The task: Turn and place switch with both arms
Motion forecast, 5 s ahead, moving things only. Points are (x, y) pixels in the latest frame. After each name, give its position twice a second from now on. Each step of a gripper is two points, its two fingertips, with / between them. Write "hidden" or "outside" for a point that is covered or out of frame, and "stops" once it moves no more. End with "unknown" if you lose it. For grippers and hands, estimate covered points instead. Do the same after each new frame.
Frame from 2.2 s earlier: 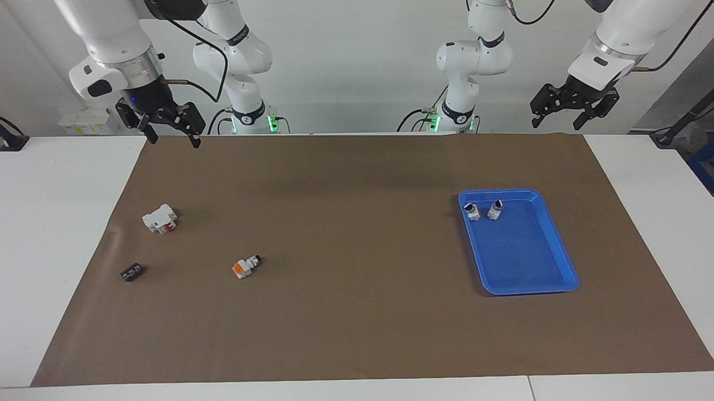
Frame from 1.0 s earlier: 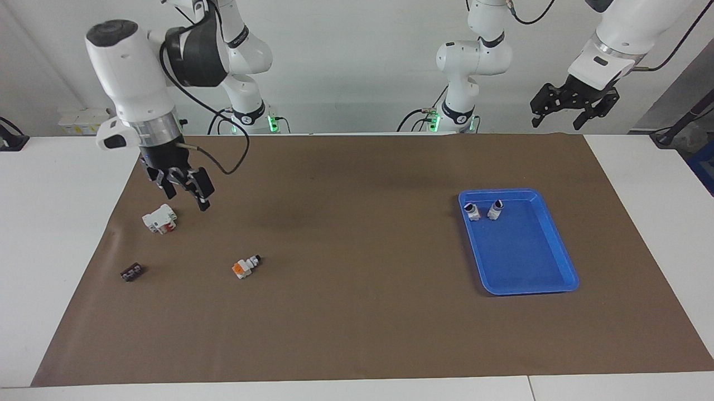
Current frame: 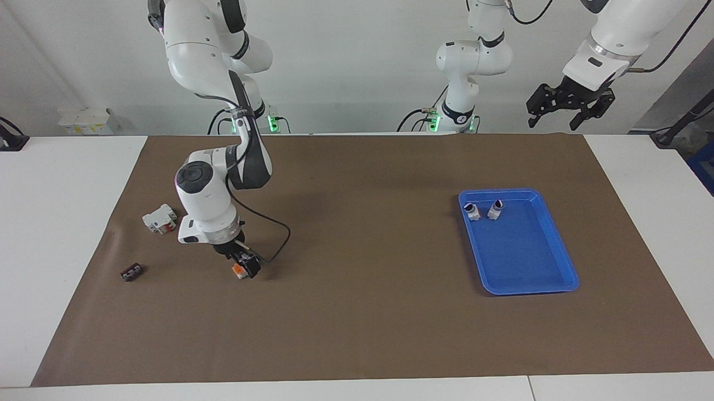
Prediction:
small white and orange switch with black knob: (245, 266) (245, 266) (254, 259) (313, 211) (368, 169) (402, 148) (413, 141) (418, 139) stops
robot's left gripper: (534, 123)/(574, 125) (526, 123)/(566, 126) (519, 128)/(560, 132) (511, 128)/(550, 133) (485, 125)/(511, 130) (470, 122)/(486, 123) (451, 129)/(461, 123) (444, 132)/(453, 125) (440, 134)/(447, 127) (438, 135)/(441, 130) (432, 136)/(436, 131)
robot's right gripper: (232, 258)/(253, 275) (234, 264)/(248, 275) (247, 261)/(254, 271) (305, 213)/(308, 225) (369, 163)/(372, 176) (390, 150)/(392, 164) (403, 142)/(406, 155) (411, 140)/(414, 153) stops

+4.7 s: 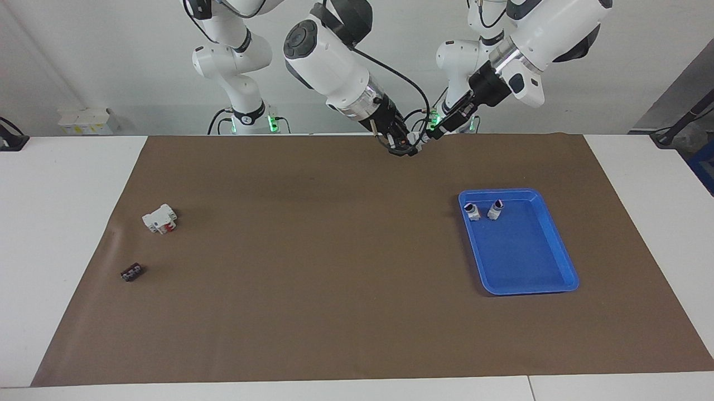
small white and orange switch with black knob: (418, 138) (418, 138) (418, 138) (418, 138) (418, 138) (418, 138) (418, 138) (418, 138) (419, 138) (425, 142) (457, 164)
robot's left gripper: (434, 136)/(437, 130) (432, 136)/(435, 131) (429, 136)/(432, 132) (429, 135)/(431, 134) (429, 134)/(432, 135) (430, 133)/(433, 135) (430, 132)/(433, 135) (431, 132)/(434, 135) (431, 132)/(434, 135) (435, 134)/(438, 137) (468, 150)/(470, 153)
robot's right gripper: (411, 141)/(414, 153) (410, 141)/(413, 153) (410, 141)/(413, 154) (410, 141)/(413, 154) (410, 141)/(413, 153) (411, 141)/(414, 153) (411, 141)/(414, 154) (411, 141)/(415, 154) (411, 141)/(415, 154) (412, 141)/(415, 154) (373, 120)/(385, 145)

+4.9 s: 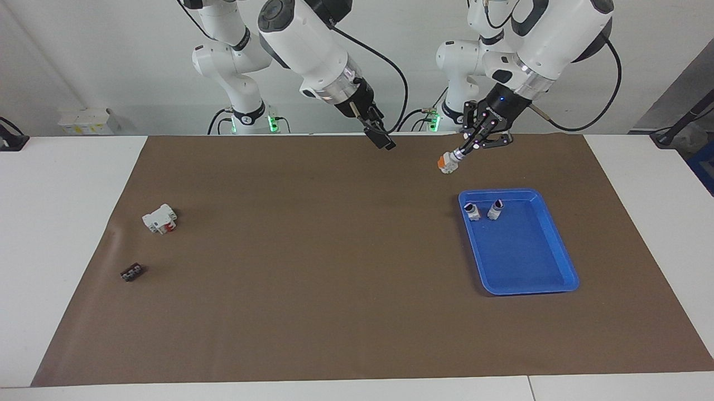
small white and orange switch with black knob: (452, 160) (483, 185) (502, 199) (507, 214) (497, 223) (491, 225) stops
robot's left gripper: (464, 148)/(467, 150) (493, 170)/(496, 173) (525, 183)/(528, 185) (516, 202)/(519, 204) (510, 210)/(512, 213) (499, 212)/(503, 216) (490, 193)/(520, 208) (493, 176)/(528, 179) (507, 141)/(547, 143) (517, 136)/(559, 139) (538, 131)/(578, 131)
robot's right gripper: (380, 120)/(391, 146) (302, 140)/(322, 158) (257, 158)/(289, 170) (190, 159)/(226, 168) (144, 151)/(183, 156) (145, 150)/(185, 156) (149, 151)/(188, 157) stops

